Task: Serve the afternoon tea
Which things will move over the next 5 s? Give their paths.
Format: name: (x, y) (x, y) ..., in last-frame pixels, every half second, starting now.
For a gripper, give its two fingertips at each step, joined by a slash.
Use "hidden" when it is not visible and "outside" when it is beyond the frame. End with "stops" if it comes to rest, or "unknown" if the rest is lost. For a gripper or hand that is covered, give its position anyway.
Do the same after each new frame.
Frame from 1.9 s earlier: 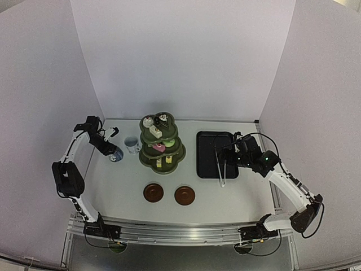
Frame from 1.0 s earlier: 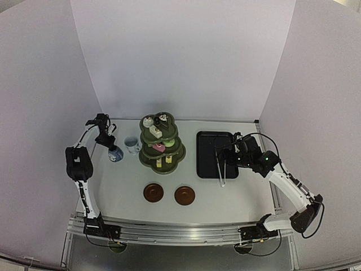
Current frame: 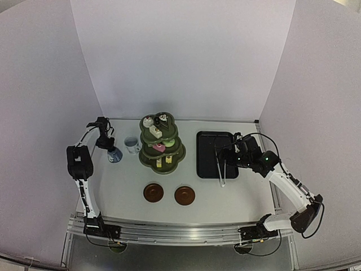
blue patterned teapot: (115, 155) (114, 162) (117, 172) (123, 176) (129, 180) (132, 181) (134, 180) (151, 179) (175, 183) (178, 187) (182, 191)
left gripper: (111, 151)/(114, 149) (110, 158)/(113, 156) (113, 168)/(116, 165) (119, 172)/(122, 169) (125, 176)/(127, 174) (128, 176)/(131, 171) (130, 175)/(135, 166) (132, 155)/(132, 153) (132, 155)/(131, 153) (129, 158)/(129, 156) (127, 160)/(126, 158)
right gripper: (222, 159)/(221, 152) (210, 164)/(209, 157) (162, 182)/(156, 172) (151, 186)/(145, 175) (138, 190)/(134, 178) (137, 189)/(134, 179) (138, 186)/(137, 179) (155, 184)/(155, 179) (183, 184)/(183, 180) (187, 187)/(186, 183) (190, 189)/(190, 186)

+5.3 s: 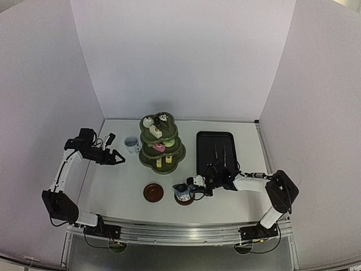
light blue mug: (132, 145) (132, 145) (132, 145) (132, 145) (132, 145) (132, 145) (132, 145) (132, 145) (132, 145) (134, 144) (139, 157)
left gripper: (125, 161)/(125, 160) (126, 162)/(126, 160) (126, 162)/(126, 160) (126, 162)/(126, 160) (126, 162)/(126, 160) (126, 162)/(126, 160) (121, 148)/(123, 146) (122, 142)/(126, 139) (126, 143)/(129, 139) (126, 142)/(129, 140) (131, 155)/(134, 152)
right gripper: (192, 191)/(191, 187) (193, 192)/(192, 188) (194, 193)/(194, 189) (195, 196)/(190, 186) (194, 195)/(189, 186) (193, 194)/(188, 186) (195, 193)/(192, 180) (198, 189)/(199, 171) (200, 183)/(204, 163) (198, 181)/(204, 160) (180, 183)/(184, 162)

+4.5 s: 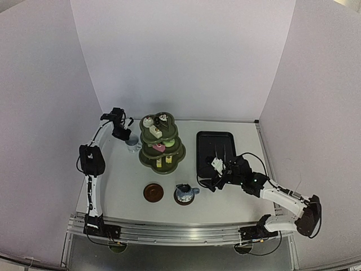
light blue mug: (133, 143) (139, 156) (145, 168) (149, 176) (149, 179) (149, 180) (149, 184) (150, 187) stops
left gripper: (126, 141)/(129, 139) (131, 154)/(134, 152) (136, 167)/(139, 164) (139, 175)/(142, 172) (140, 177)/(142, 174) (141, 179)/(144, 175) (133, 163)/(134, 160) (122, 161)/(123, 159) (118, 162)/(119, 160) stops
right gripper: (200, 181)/(205, 160) (182, 183)/(186, 162) (164, 184)/(166, 164) (153, 184)/(152, 165) (153, 182)/(148, 165) (155, 182)/(148, 168) (157, 185)/(151, 176) (158, 188)/(154, 181) stops

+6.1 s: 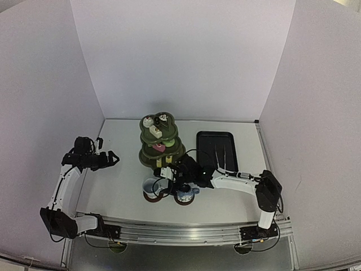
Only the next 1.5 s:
left gripper: (118, 161)/(120, 159) (115, 165)/(115, 159) (112, 169)/(110, 159) (112, 181)/(111, 167)
right gripper: (160, 193)/(155, 174) (192, 189)/(189, 172) (226, 185)/(226, 169) (249, 183)/(250, 169)

